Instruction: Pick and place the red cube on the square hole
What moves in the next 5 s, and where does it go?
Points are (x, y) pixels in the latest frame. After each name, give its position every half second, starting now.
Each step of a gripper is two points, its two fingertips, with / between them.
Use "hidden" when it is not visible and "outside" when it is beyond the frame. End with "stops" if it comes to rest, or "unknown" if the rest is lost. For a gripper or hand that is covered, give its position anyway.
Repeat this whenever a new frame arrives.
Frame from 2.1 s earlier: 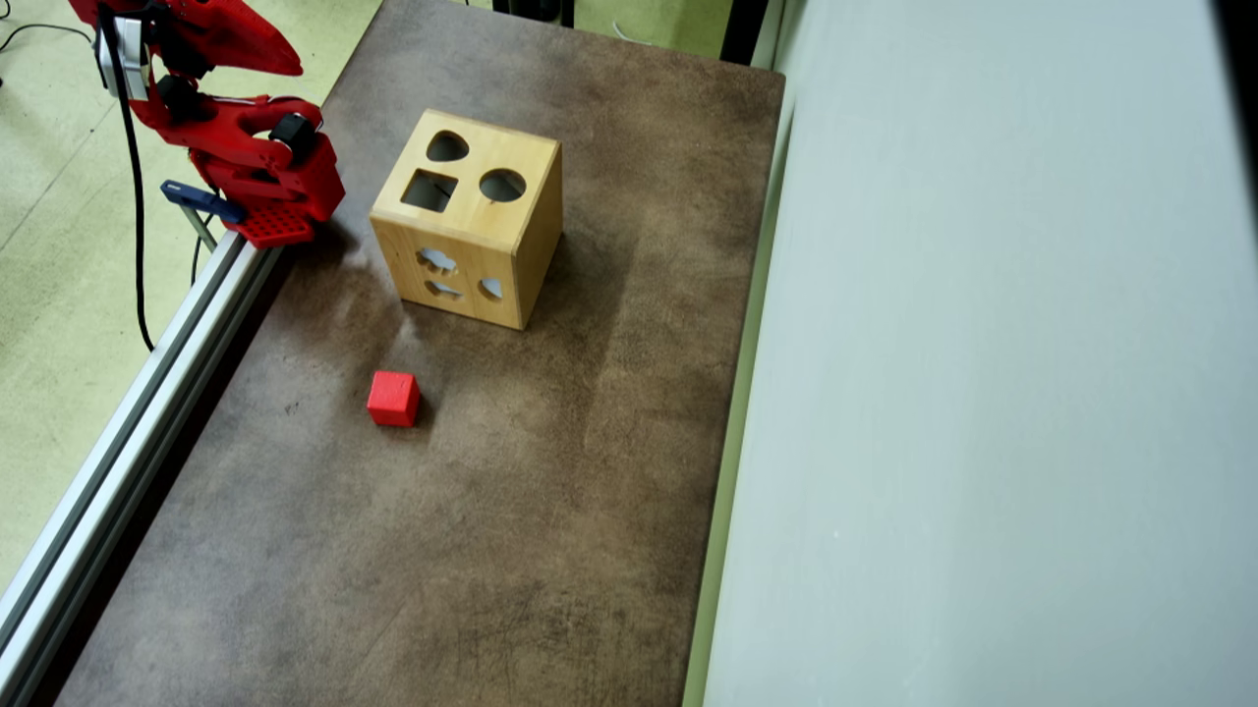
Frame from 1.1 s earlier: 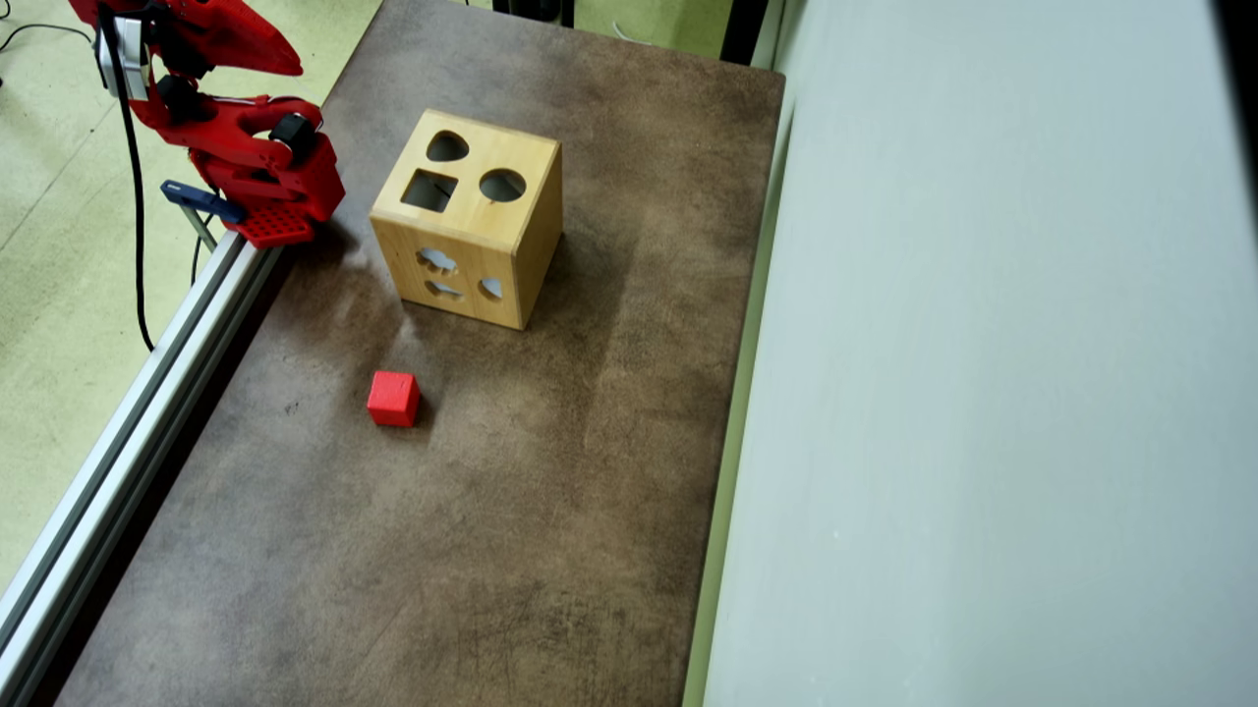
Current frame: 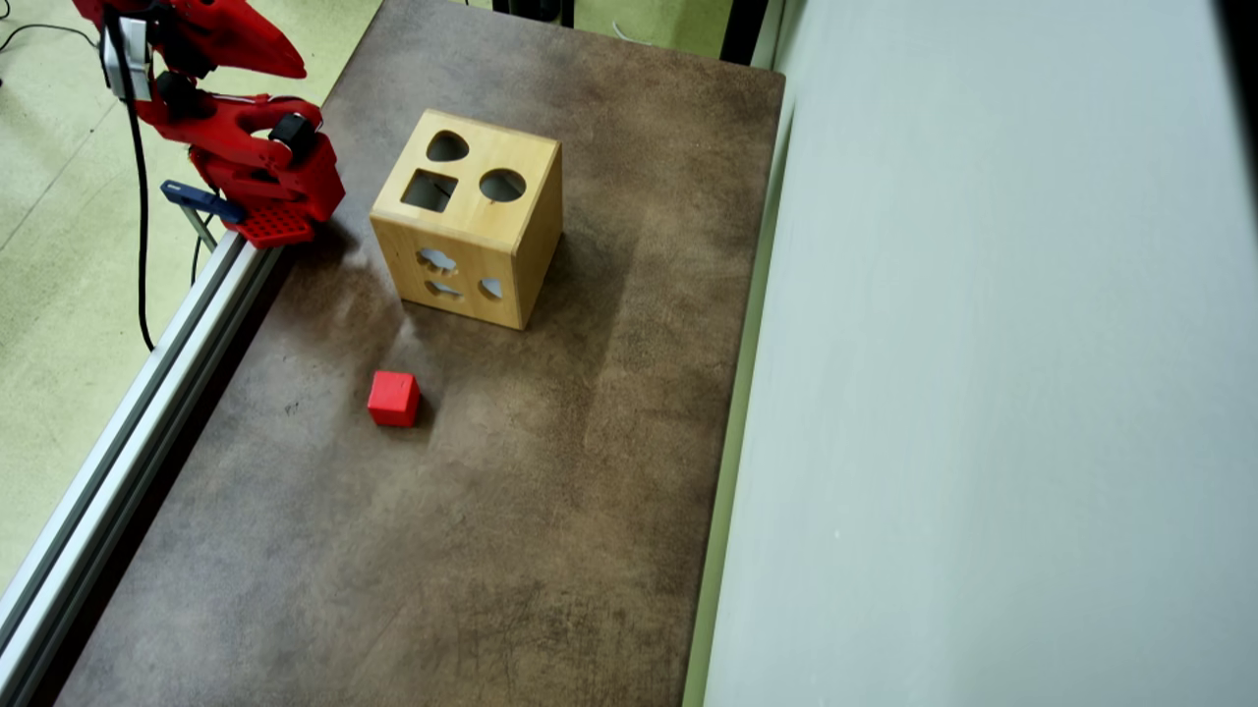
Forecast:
gripper: (319, 78)/(318, 78) (336, 172)/(335, 171) (330, 235)/(329, 234) (342, 266)/(341, 265) (346, 267)/(345, 266) (375, 319)/(374, 319) (373, 324)/(372, 323) (368, 317)/(354, 309) (350, 281)/(267, 228) (336, 295)/(239, 262) (336, 353)/(239, 328)

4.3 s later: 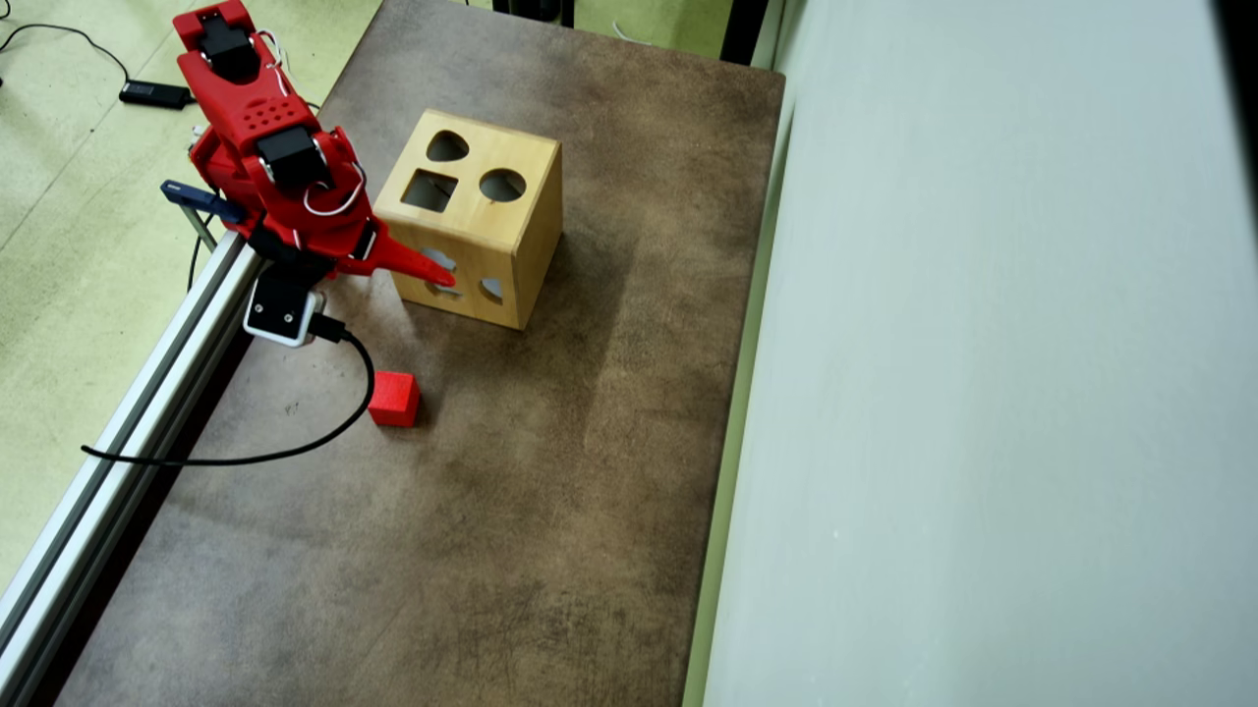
gripper: (350, 280)/(255, 240) (330, 337)/(232, 311) (338, 356)/(241, 330) (339, 356)/(242, 330) (352, 382)/(258, 357) (379, 391)/(285, 374) (383, 389)/(288, 374) (383, 389)/(288, 374) (383, 392)/(320, 382) (384, 393)/(348, 387) (384, 393)/(358, 388)

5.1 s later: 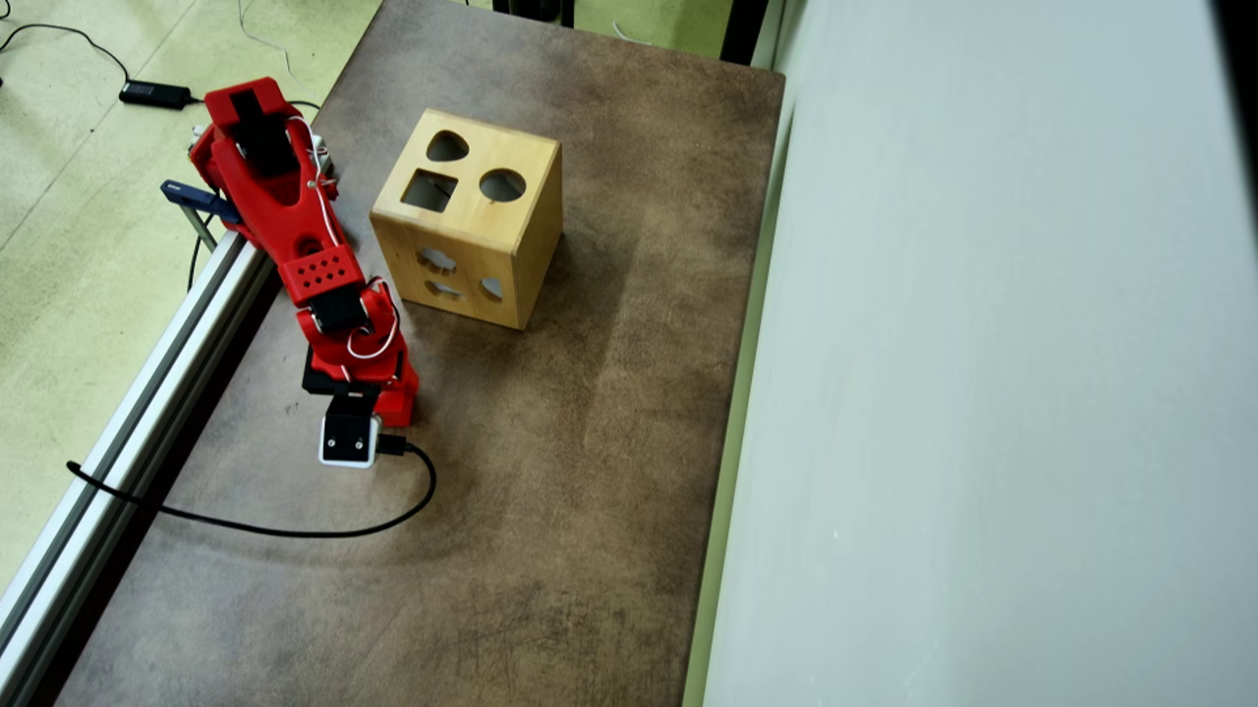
red cube: (391, 401) (389, 403) (383, 399) (356, 352) (307, 257) (362, 161) (402, 105) (429, 96) (438, 119) (433, 141) (431, 148)
gripper: (384, 393)/(359, 388) (383, 394)/(359, 387) (380, 393)/(355, 386) (357, 350)/(337, 346) (317, 270)/(307, 278) (370, 173)/(359, 186) (408, 107)/(390, 117) (439, 86)/(419, 93) (434, 131)/(411, 131) (430, 140)/(406, 139) (426, 145)/(401, 143)

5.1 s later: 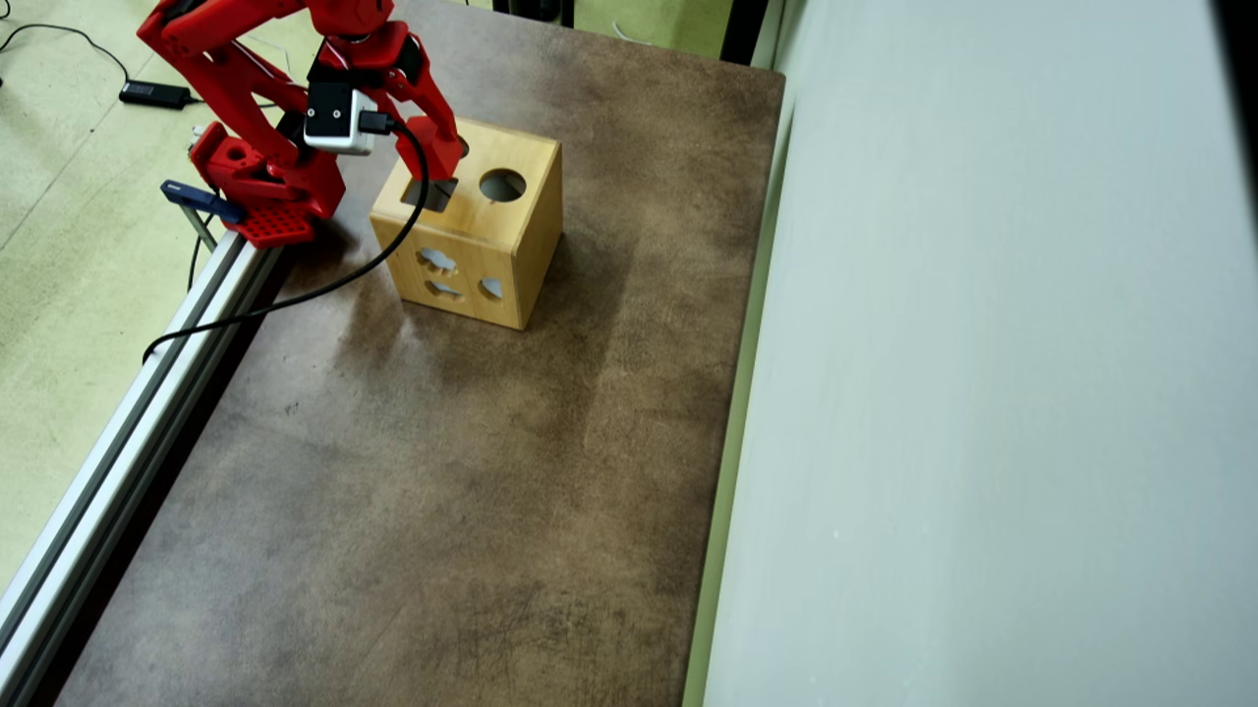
red cube: (430, 149) (427, 155) (423, 161) (419, 167) stops
gripper: (425, 146)/(401, 143) (419, 156)/(396, 152) (417, 159)/(394, 154) stops

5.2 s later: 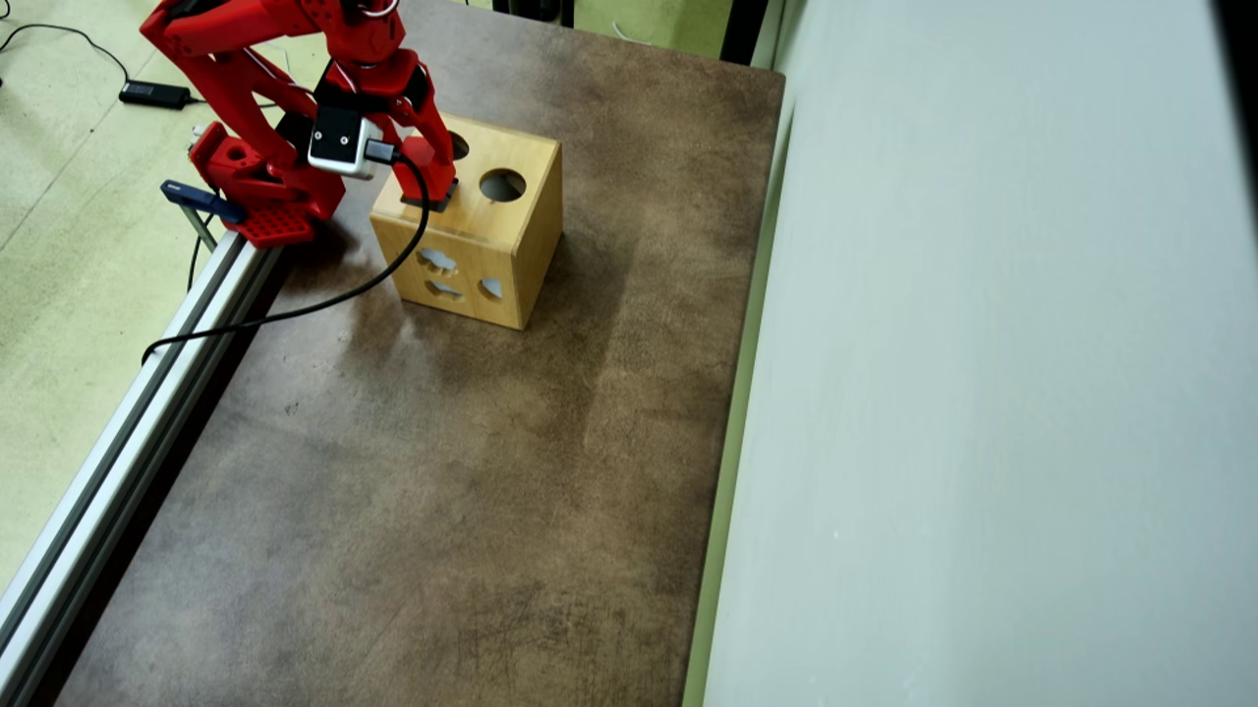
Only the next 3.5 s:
gripper: (422, 165)/(398, 159) (420, 167)/(396, 161) (419, 169)/(395, 163) (418, 172)/(394, 165) (418, 172)/(394, 165) (418, 172)/(394, 165) (406, 167)/(304, 128) (406, 164)/(295, 122)

